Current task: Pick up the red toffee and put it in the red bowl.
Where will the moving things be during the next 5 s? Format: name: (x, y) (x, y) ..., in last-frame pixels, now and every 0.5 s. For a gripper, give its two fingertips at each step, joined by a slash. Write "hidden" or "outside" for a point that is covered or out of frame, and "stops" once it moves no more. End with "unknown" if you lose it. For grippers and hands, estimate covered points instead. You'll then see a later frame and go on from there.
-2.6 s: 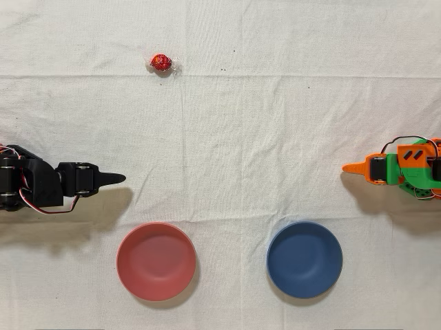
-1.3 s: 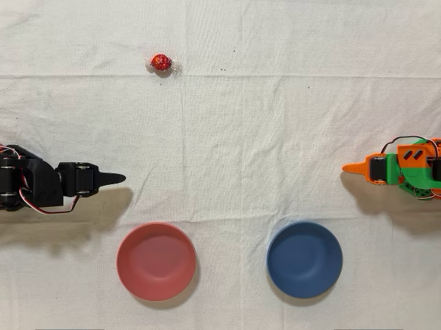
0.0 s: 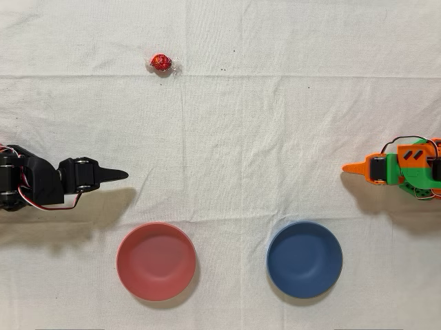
gripper: (126, 174)/(126, 174) (123, 163)/(123, 163) (129, 132)/(129, 132) (131, 105)/(131, 105) (134, 85)/(134, 85) (147, 77)/(147, 77) (147, 65)/(147, 65) (144, 61)/(157, 41) (145, 60)/(160, 33) (163, 69)/(178, 43) (162, 73)/(177, 47)

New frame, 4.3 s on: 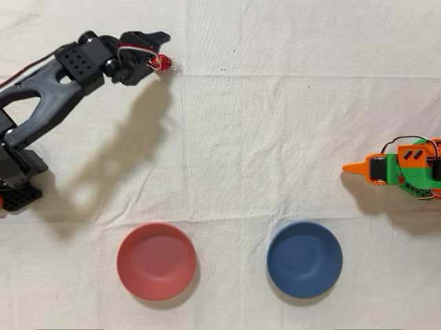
red wrapped toffee: (161, 63) (161, 63) (161, 63) (161, 63) (161, 63) (161, 63) (161, 63) (162, 63) (162, 65) (157, 72) (157, 93)
gripper: (155, 66)/(171, 40) (161, 73)/(177, 47) (160, 77)/(175, 53) (160, 76)/(175, 52) (157, 75)/(172, 51) (152, 73)/(166, 50) (154, 70)/(166, 46) (157, 71)/(168, 49) (158, 72)/(163, 62) (153, 75)/(158, 65) (152, 92)/(158, 83)

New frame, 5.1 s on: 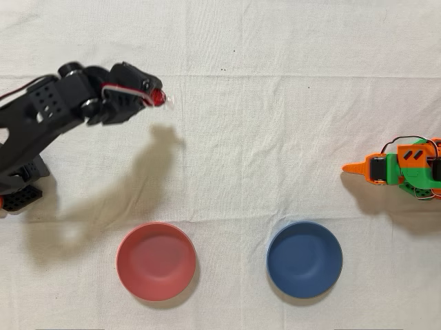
red wrapped toffee: (156, 98) (158, 161) (147, 239) (148, 256) (151, 269) (163, 269) (173, 265) stops
gripper: (153, 99)/(159, 90) (157, 163)/(165, 156) (145, 237)/(155, 233) (146, 254)/(156, 251) (149, 267)/(159, 264) (151, 268)/(172, 264) (143, 275)/(172, 269) (129, 260)/(140, 258) (126, 211)/(126, 211) (136, 184)/(136, 184) (138, 174)/(138, 174)

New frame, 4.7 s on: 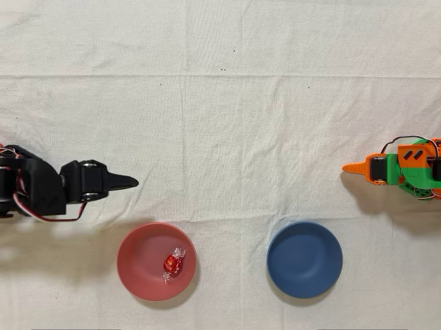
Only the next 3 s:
gripper: (138, 182)/(138, 182) (135, 172)/(135, 172) (131, 173)/(131, 173) (122, 173)/(123, 173) stops

